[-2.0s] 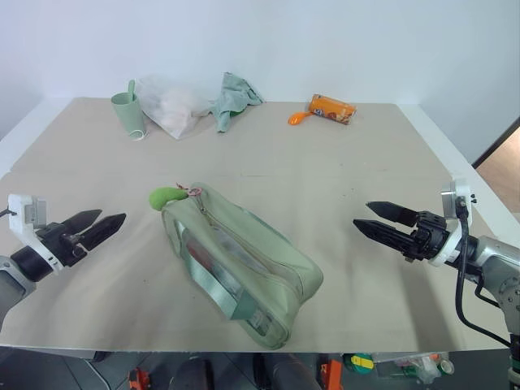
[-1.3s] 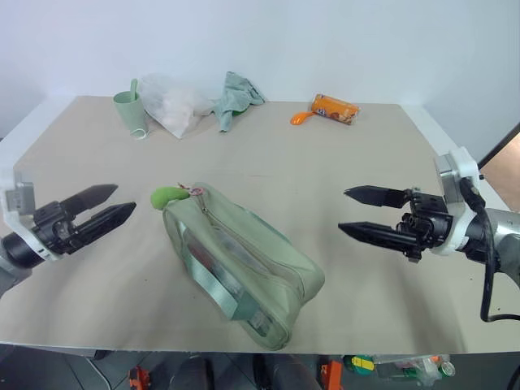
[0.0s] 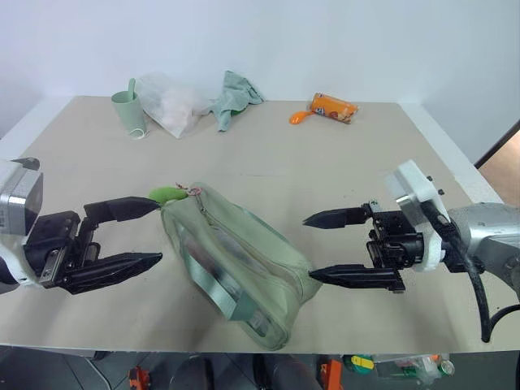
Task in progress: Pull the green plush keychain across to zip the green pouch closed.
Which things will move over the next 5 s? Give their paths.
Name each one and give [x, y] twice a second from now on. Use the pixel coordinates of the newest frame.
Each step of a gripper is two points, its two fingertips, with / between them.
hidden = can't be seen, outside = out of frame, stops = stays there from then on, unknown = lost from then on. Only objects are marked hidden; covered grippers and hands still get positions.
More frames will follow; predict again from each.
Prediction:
green zippered pouch: [241, 264] [242, 263] [242, 260] [245, 253] [256, 220] [245, 214] [252, 215] stops
green plush keychain: [167, 198] [167, 197] [168, 194] [164, 202] [175, 198] [161, 203] [172, 192] stops
left gripper: [161, 204]/[162, 255] [166, 203]/[168, 256] [168, 214]/[171, 266] [160, 207]/[164, 253] [144, 194]/[149, 238] [137, 193]/[141, 238] [142, 192]/[144, 240] [152, 210]/[154, 258] [148, 206]/[159, 238] [141, 198]/[153, 227] [141, 198]/[153, 227]
right gripper: [303, 223]/[309, 274] [291, 233]/[294, 281] [299, 245]/[292, 266] [313, 233]/[310, 244] [311, 193]/[308, 209] [295, 172]/[290, 198] [305, 161]/[308, 203] [327, 192]/[332, 235] [311, 202]/[315, 237] [311, 210]/[310, 217] [311, 205]/[310, 216]

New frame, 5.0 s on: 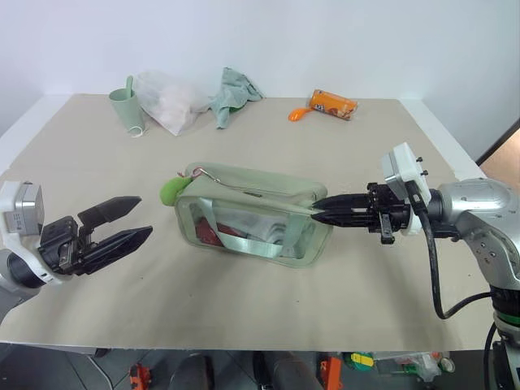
green plush keychain: [175, 192] [174, 193] [174, 193] [174, 193] [174, 192] [175, 188] [192, 158] [213, 167] [210, 172] stops
left gripper: [141, 198]/[153, 227] [142, 198]/[153, 228] [141, 200]/[154, 228] [160, 203]/[179, 223] [163, 191]/[177, 204] [170, 194]/[173, 196] [187, 163]/[190, 164] [204, 172]/[215, 198] [180, 163]/[192, 188] [176, 192]/[188, 213] [181, 205]/[186, 210]
right gripper: [311, 205]/[310, 216] [320, 208]/[318, 232] [315, 212]/[311, 220] stops

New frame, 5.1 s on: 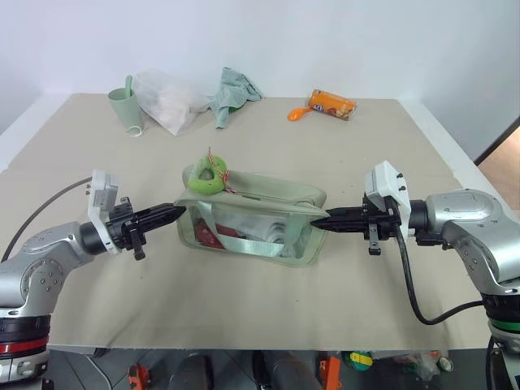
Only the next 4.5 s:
green zippered pouch: [251, 216] [253, 216] [256, 218] [258, 218] [258, 218] [258, 217] [261, 216] stops
green plush keychain: [207, 175] [207, 178] [210, 183] [211, 183] [211, 181] [215, 176] [281, 164] [329, 184] [337, 230] [341, 250]
left gripper: [183, 206]/[186, 208] [183, 210]/[186, 212] [186, 214]/[190, 216] [188, 214]/[191, 217] [188, 214]/[191, 217] [188, 214]/[191, 217] [191, 213]/[195, 215] stops
right gripper: [314, 214]/[310, 223] [318, 194]/[314, 234] [252, 160]/[251, 206] [223, 161]/[223, 202] [206, 172]/[208, 202] [212, 182]/[210, 192] [280, 162]/[277, 171] [326, 174]/[323, 182] [332, 216]/[331, 223] [340, 213]/[335, 241]

